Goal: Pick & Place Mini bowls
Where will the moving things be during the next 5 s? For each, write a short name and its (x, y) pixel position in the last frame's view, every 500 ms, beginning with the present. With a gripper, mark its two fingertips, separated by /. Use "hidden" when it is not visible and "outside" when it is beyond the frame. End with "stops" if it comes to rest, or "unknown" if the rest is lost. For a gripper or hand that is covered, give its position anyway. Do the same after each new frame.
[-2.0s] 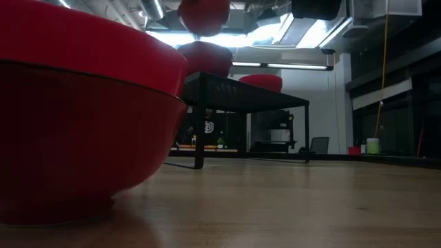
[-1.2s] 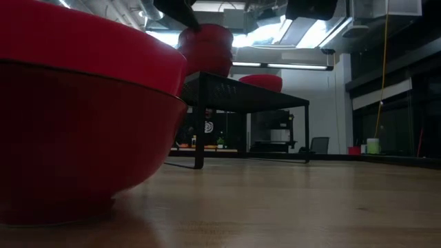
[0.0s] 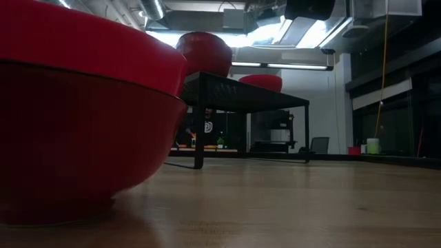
right gripper: (285, 14)/(290, 20) (280, 18)/(285, 23) stops

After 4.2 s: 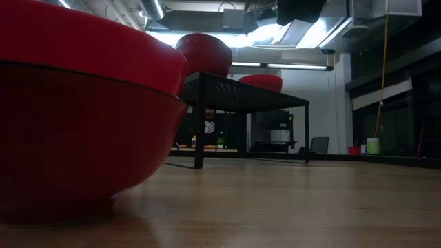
dark red mini bowl: hidden (33, 10) (44, 8) (62, 4) (72, 1) hidden hidden hidden hidden hidden (195, 7)

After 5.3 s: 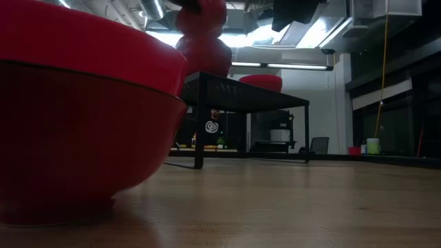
dark red mini bowl: (201, 17) (198, 28) (199, 37) (201, 47) (202, 50) stops
left gripper: (201, 12)/(196, 10) (197, 21)/(192, 19) (199, 30)/(194, 27) (199, 34)/(193, 32) outside outside outside outside (65, 38)/(45, 40) (63, 48)/(41, 50) (48, 65)/(24, 65)
right gripper: (271, 27)/(278, 32) (271, 27)/(278, 32) (271, 27)/(278, 32) (271, 27)/(278, 32) (265, 24)/(271, 29) (258, 20)/(263, 25) (234, 8)/(240, 14) (221, 11)/(227, 17) (216, 12)/(221, 18) stops

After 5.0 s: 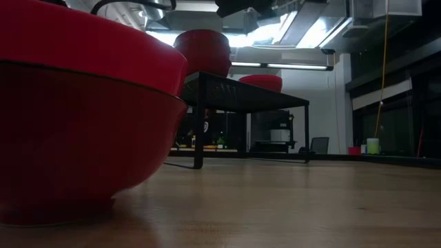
bright red mini bowl: hidden hidden hidden hidden (99, 22) (116, 13) (138, 0) hidden hidden hidden hidden
left gripper: (48, 65)/(24, 65) (55, 72)/(38, 74) (59, 74)/(52, 76) (71, 52)/(65, 54) outside outside outside outside outside outside outside

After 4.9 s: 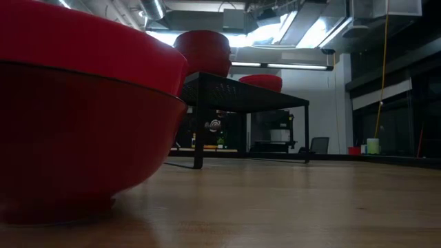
bright red mini bowl: hidden (271, 0) (274, 9) (273, 37) (264, 62) (262, 71) (261, 79) (261, 83) stops
right gripper: outside outside outside (259, 29)/(260, 33) (250, 55)/(251, 59) (248, 63)/(250, 67) (246, 68)/(250, 72) (244, 68)/(252, 72) (241, 56)/(249, 62) (243, 28)/(250, 37) outside

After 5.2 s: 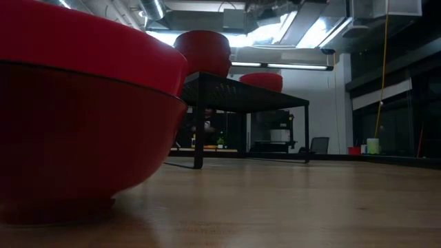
bright red mini bowl: (76, 79) (76, 79) (76, 79) (76, 79) (76, 79) (76, 79) (77, 76) (80, 72) (82, 68) stops
left gripper: outside (90, 33)/(69, 33) (96, 52)/(69, 52) (102, 63)/(75, 63) (101, 65)/(76, 65) (94, 63)/(80, 63) (88, 57)/(81, 57) (87, 49)/(80, 49) (90, 43)/(83, 43) stops

